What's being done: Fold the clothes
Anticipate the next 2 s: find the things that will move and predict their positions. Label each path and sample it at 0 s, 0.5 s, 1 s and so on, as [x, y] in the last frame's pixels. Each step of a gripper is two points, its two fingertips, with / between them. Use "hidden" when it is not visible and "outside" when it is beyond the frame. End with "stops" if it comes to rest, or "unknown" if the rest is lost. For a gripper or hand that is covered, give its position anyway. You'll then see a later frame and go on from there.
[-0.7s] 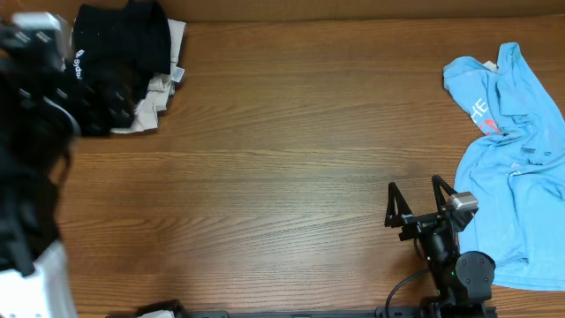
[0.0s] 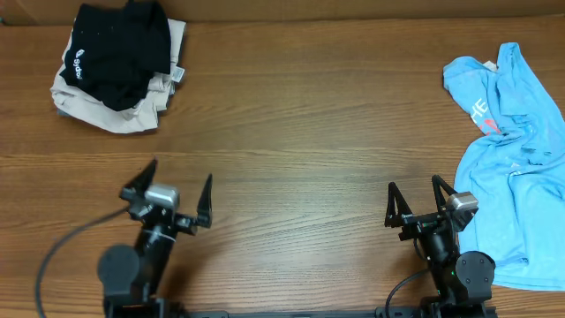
robot's left gripper: [158, 161]/[209, 175] [161, 183]/[209, 192] stops

